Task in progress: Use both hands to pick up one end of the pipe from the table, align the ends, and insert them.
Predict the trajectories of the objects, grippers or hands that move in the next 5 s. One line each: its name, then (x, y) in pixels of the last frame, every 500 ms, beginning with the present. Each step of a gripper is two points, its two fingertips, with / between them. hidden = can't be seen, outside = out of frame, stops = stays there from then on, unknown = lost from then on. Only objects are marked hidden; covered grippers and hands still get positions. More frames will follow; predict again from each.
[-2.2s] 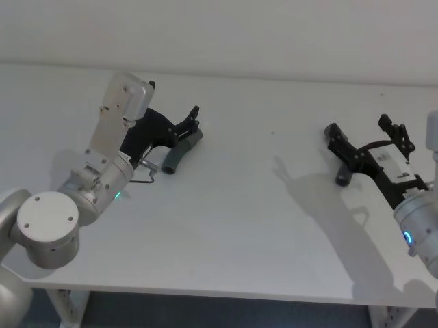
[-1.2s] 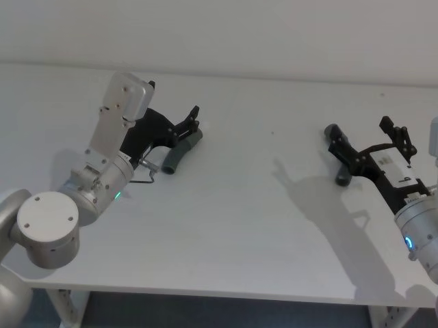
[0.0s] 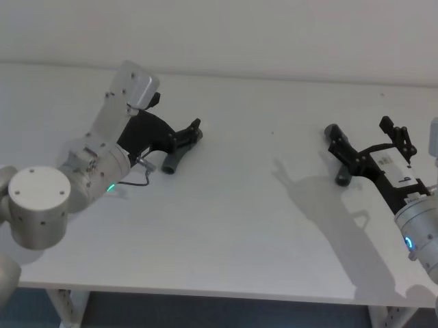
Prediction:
left gripper: (158, 94)/(198, 120) (161, 114)/(196, 141) (165, 120)/(198, 145) (168, 125)/(201, 150) (171, 129)/(203, 152) (174, 133)/(206, 154) (179, 134)/(207, 153) (183, 135)/(206, 151) (186, 137)/(204, 150) (190, 139)/(202, 148) (190, 139)/(202, 148)
right gripper: (335, 129)/(385, 118) (335, 129)/(385, 118) (335, 129)/(385, 118) (335, 129)/(385, 118) (335, 129)/(385, 118) (335, 129)/(385, 118) (335, 129)/(385, 118) (335, 129)/(385, 118) (332, 133)/(381, 120) (329, 137)/(377, 122) (328, 143)/(374, 131)

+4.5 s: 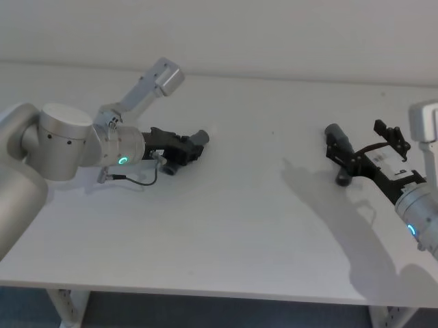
gray pipe with white connector: (188, 148) (188, 148) (188, 148) (188, 148) (188, 148) (188, 148) (187, 145) (182, 130) (185, 126) (188, 124) (192, 123)
gray corrugated pipe: (344, 153) (344, 153) (344, 153) (344, 153) (344, 153) (345, 152) (346, 145) (347, 115) (343, 104) (338, 103) (329, 118)
left gripper: (190, 139)/(202, 148) (190, 139)/(202, 148) (190, 139)/(202, 148) (190, 139)/(202, 148) (190, 139)/(202, 148) (190, 139)/(202, 148) (189, 135)/(201, 145) (186, 120)/(196, 133) (191, 114)/(199, 130) (195, 111)/(202, 129) (199, 110)/(205, 129)
right gripper: (329, 137)/(377, 122) (328, 143)/(374, 131) (327, 150)/(371, 139) (327, 155)/(368, 146) (329, 156)/(364, 149) (337, 155)/(356, 149) (340, 148)/(354, 142) (340, 117)/(355, 111) (335, 108)/(350, 99) (330, 109)/(344, 97) (323, 125)/(335, 110)

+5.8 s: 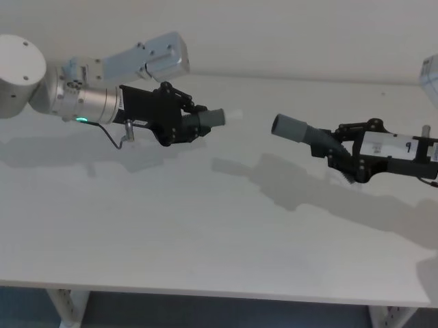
gray pipe with white connector: (198, 122) (200, 121) (201, 120) (202, 120) (204, 118) (205, 118) (205, 118) (207, 117) (209, 116) (207, 112) (201, 107)
gray corrugated pipe: (316, 141) (312, 139) (308, 138) (304, 136) (302, 138) (299, 139) (296, 139) (292, 136) stops
left gripper: (206, 109)/(209, 129) (207, 107)/(211, 128) (208, 106)/(212, 128) (209, 105)/(213, 127) (212, 104)/(215, 126) (213, 103)/(216, 126) (214, 104)/(217, 126) (215, 103)/(218, 126) (217, 102)/(220, 125) (214, 98)/(217, 120) (207, 93)/(211, 115)
right gripper: (312, 150)/(320, 131) (308, 148)/(316, 129) (303, 146)/(311, 128) (299, 144)/(307, 126) (297, 147)/(305, 128) (294, 149)/(302, 130) (292, 149)/(300, 131) (288, 145)/(296, 127) (285, 143)/(293, 124) stops

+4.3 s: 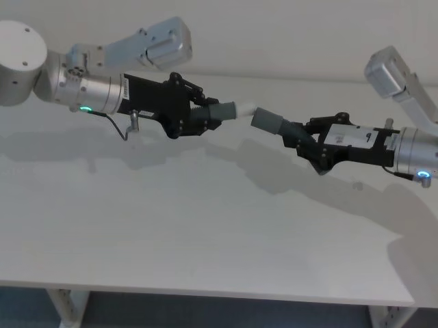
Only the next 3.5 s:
gray pipe with white connector: (209, 115) (203, 109) (198, 105) (202, 106) (206, 107) (209, 108) (211, 109) (214, 110)
gray corrugated pipe: (290, 133) (291, 133) (290, 133) (291, 132) (292, 131) (292, 129) (291, 125) (289, 120)
left gripper: (218, 101)/(220, 123) (209, 94)/(213, 116) (205, 91)/(209, 113) (209, 92)/(213, 114) (212, 93)/(217, 115) (216, 94)/(220, 116) (218, 95)/(222, 118) (220, 96)/(224, 119)
right gripper: (285, 141)/(293, 124) (285, 141)/(293, 124) (285, 142)/(293, 124) (285, 141)/(294, 123) (286, 139)/(294, 122) (287, 137)/(295, 120) (285, 133)/(293, 115) (283, 128)/(291, 111)

